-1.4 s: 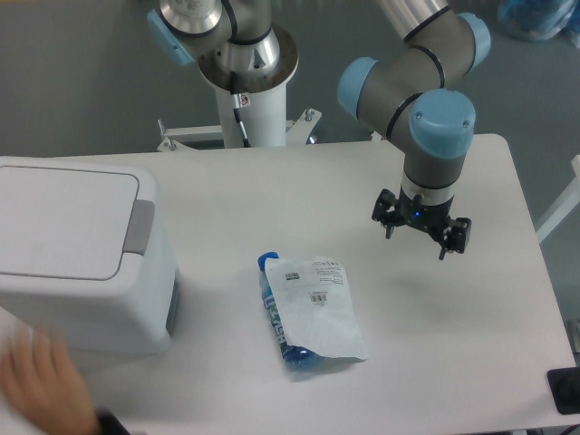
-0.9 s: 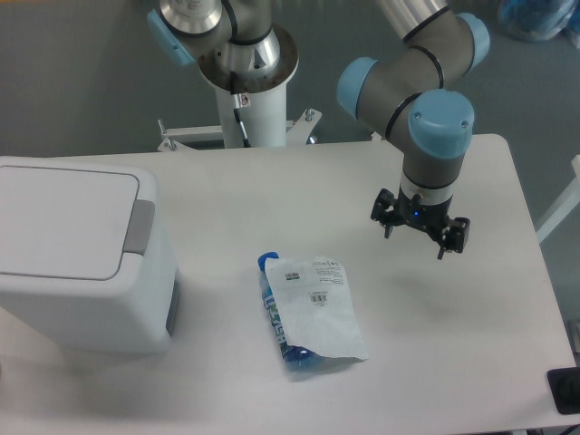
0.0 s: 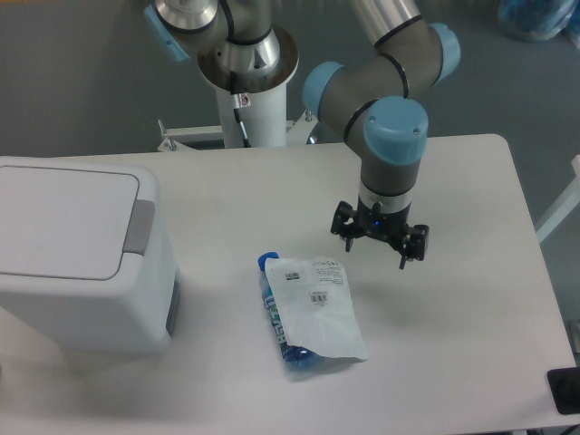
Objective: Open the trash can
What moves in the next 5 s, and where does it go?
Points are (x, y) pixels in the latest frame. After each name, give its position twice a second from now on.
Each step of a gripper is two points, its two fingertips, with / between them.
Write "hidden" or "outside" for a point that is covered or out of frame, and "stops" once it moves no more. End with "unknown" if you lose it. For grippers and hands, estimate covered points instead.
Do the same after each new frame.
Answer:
white trash can lid: (62, 222) (62, 222) (62, 222) (62, 222) (62, 222) (62, 222) (61, 220) (22, 194) (3, 182) stops
gripper: (399, 262)/(349, 247) (359, 280)/(304, 264) (287, 295)/(223, 273) (233, 266)/(165, 241) (216, 255)/(149, 235) (209, 252)/(144, 233) (209, 253)/(144, 235) (209, 254)/(144, 235) (211, 253)/(146, 234) (283, 250)/(219, 239) (363, 251)/(305, 239)

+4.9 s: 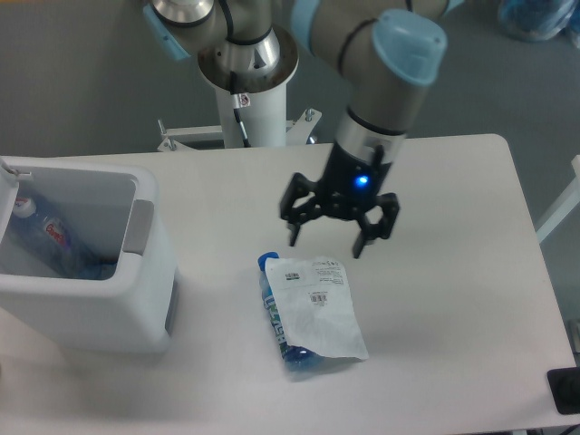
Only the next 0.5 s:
gripper: (356, 251)/(298, 239) (404, 250)/(351, 239)

